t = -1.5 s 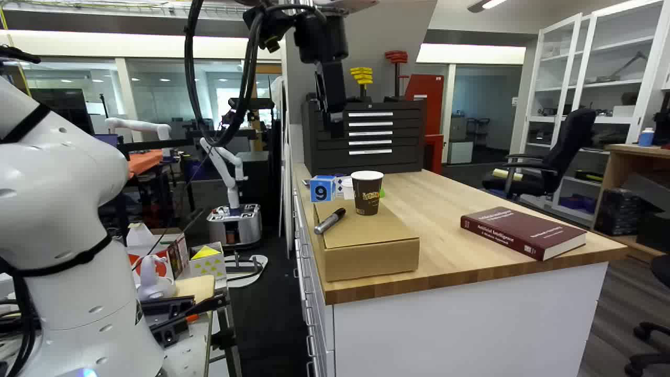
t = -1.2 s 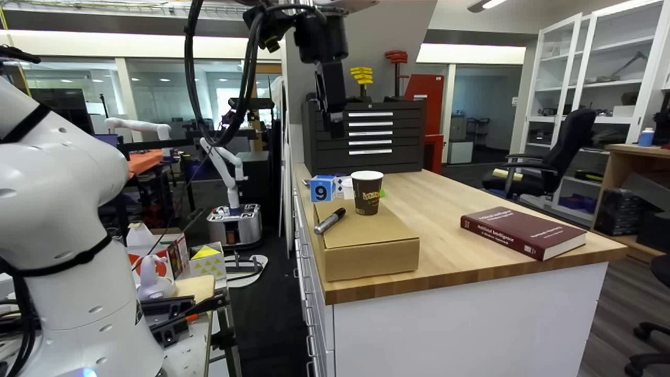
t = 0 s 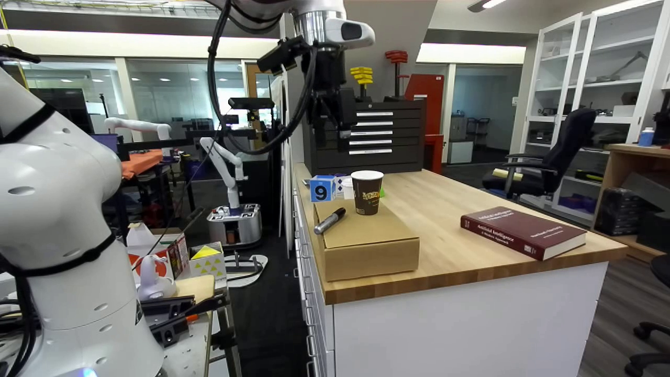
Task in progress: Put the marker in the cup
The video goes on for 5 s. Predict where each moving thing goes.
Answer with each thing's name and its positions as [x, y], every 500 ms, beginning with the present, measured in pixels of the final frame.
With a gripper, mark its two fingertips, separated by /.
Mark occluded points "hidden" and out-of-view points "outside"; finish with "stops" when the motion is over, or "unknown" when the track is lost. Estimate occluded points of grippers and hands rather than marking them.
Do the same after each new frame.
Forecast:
black and grey marker: [330, 220] [330, 220] [330, 220] [330, 220] [330, 220] [330, 220] [330, 220] [330, 220] [328, 221] [329, 220] [335, 200]
gripper: [344, 152]/[323, 148] [342, 166]/[314, 166] [335, 180]/[306, 181] [337, 195]/[307, 196] [339, 203]/[309, 202] [338, 206]/[308, 205] [339, 214]/[309, 212] [341, 222]/[311, 220] [335, 227]/[318, 226] [331, 228]/[323, 227] [338, 209]/[330, 209]

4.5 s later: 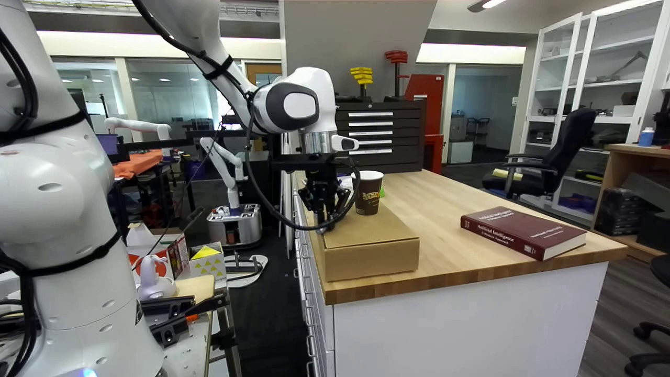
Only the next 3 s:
black and grey marker: [329, 220] [335, 199] [347, 169] [355, 146] [364, 150] [365, 159] [367, 178]
gripper: [331, 228]/[324, 227] [339, 207]/[330, 207] [350, 172]/[341, 174] [362, 147]/[353, 150] [371, 149]/[362, 152] [372, 155]/[363, 159] [372, 164]/[363, 167]

